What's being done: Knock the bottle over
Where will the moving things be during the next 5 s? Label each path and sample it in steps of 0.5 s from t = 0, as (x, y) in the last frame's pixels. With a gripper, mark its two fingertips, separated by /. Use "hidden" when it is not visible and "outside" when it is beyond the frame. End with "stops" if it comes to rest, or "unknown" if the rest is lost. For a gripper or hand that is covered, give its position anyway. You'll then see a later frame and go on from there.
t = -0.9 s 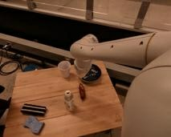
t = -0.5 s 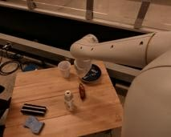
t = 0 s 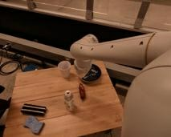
robot's right gripper: (81, 76)/(82, 76) (81, 76)/(82, 76) (81, 76)/(82, 76) (81, 76)/(82, 76) (81, 76)/(82, 76) (80, 77)/(82, 76) (77, 82)/(78, 81) (71, 89)/(72, 88) (65, 90)/(67, 88) (64, 93)/(65, 92) (67, 88)/(69, 87)

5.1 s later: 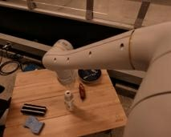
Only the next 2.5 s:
small plastic bottle with white cap: (69, 101) (69, 101) (69, 101) (65, 105) (59, 113) (56, 118)
robot's right gripper: (70, 87)/(71, 86) (78, 90)/(79, 89) (77, 98)/(79, 97) (75, 99)/(76, 98) (58, 96)/(60, 95) (52, 94)/(53, 93)

